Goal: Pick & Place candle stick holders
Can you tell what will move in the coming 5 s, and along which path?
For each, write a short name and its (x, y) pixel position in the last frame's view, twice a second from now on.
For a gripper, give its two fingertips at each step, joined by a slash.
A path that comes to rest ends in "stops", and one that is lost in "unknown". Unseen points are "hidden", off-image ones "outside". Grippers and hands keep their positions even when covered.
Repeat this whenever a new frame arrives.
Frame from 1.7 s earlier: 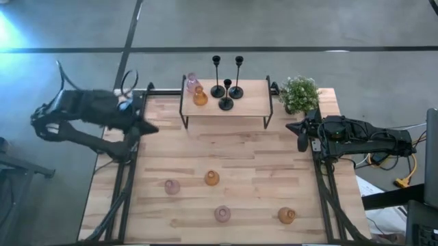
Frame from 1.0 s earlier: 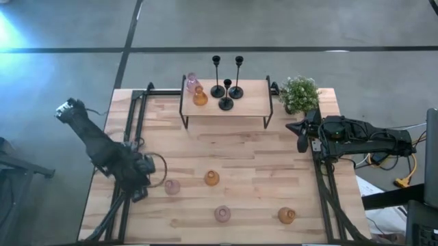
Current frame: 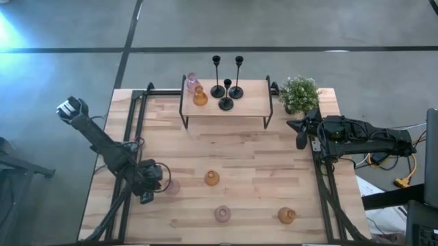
pink glass candle holder: (172, 187) (172, 187) (173, 186) (174, 185) (175, 182) (177, 177) (179, 171) (185, 158) (194, 133) (194, 120) (192, 111)
robot's left gripper: (160, 187)/(160, 189) (162, 183)/(161, 192) (168, 177)/(167, 188) (172, 178)/(171, 189) (175, 175)/(174, 186) (178, 173)/(177, 179) (181, 167)/(181, 173) (185, 155)/(186, 161) (194, 126)/(197, 130) (199, 108)/(203, 112) (193, 102)/(197, 105)

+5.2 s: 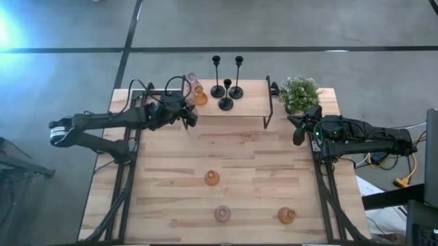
robot's left gripper: (189, 102)/(193, 104) (188, 100)/(192, 103) (186, 98)/(191, 101) (188, 98)/(192, 100) (188, 97)/(193, 99) (189, 98)/(193, 100) (188, 98)/(193, 101) (187, 98)/(194, 102) (185, 97)/(196, 103) (185, 97)/(196, 104) (177, 103)/(186, 110)

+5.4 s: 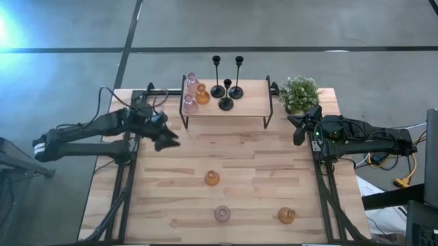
robot's left gripper: (178, 136)/(180, 143) (181, 163)/(180, 164) (191, 159)/(191, 160) (192, 157)/(192, 157) (192, 156)/(192, 157) (196, 138)/(196, 139) (190, 140)/(190, 140) stops
robot's right gripper: (287, 118)/(287, 118) (285, 112)/(285, 112) (276, 145)/(276, 145) (296, 169)/(296, 169) (292, 171)/(292, 171) (296, 191)/(296, 191) (300, 192)/(300, 192) (313, 208)/(313, 208) (311, 214)/(311, 214) (301, 215)/(301, 215) (294, 210)/(294, 210)

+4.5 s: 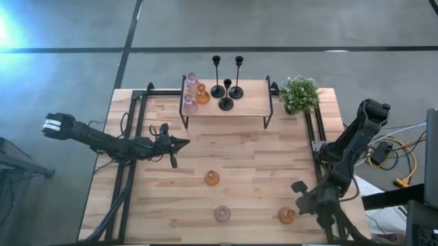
amber glass candle holder: (287, 215) (287, 215) (285, 217) (282, 220) (278, 221) (274, 219) (269, 212) (262, 203) (254, 180) (256, 137) (259, 99)
robot's right gripper: (301, 215)/(301, 215) (294, 210)/(294, 210) (293, 214)/(289, 208) (292, 219)/(286, 211) (287, 225)/(280, 215) (279, 228)/(272, 217) (269, 220)/(265, 212) (260, 207)/(259, 201) (246, 185)/(246, 180) (252, 136)/(253, 131) (257, 98)/(260, 93)

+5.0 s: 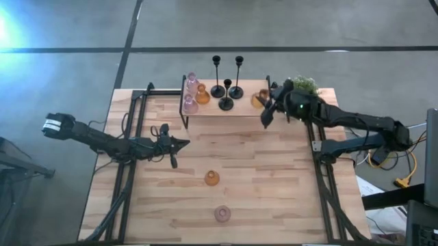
amber glass candle holder: (259, 99) (259, 89) (258, 84) stops
robot's right gripper: (257, 98)/(260, 93) (255, 86)/(259, 83) (254, 80)/(258, 77) (253, 76)/(257, 74) (254, 78)/(257, 75) (255, 79)/(258, 77) (253, 82)/(260, 77) (251, 81)/(261, 75) (257, 75)/(268, 66) (271, 92)/(273, 78) (267, 141)/(262, 125)

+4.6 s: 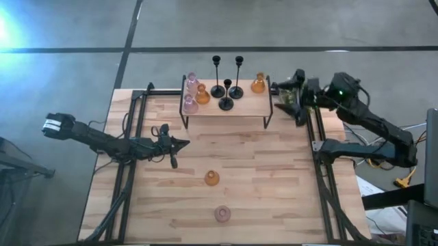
pink glass candle holder: (222, 214) (222, 214) (222, 214) (222, 214) (222, 214) (222, 214) (222, 214) (221, 210) (231, 179) (248, 130) (254, 107)
robot's right gripper: (274, 101)/(273, 85) (263, 147)/(259, 132) (249, 184)/(246, 172) (236, 206)/(232, 194) (230, 216)/(225, 203) (222, 221)/(217, 206) (219, 220)/(215, 210) (215, 217)/(213, 212) (223, 180)/(224, 175) (248, 119)/(250, 114) (251, 99)/(254, 96)

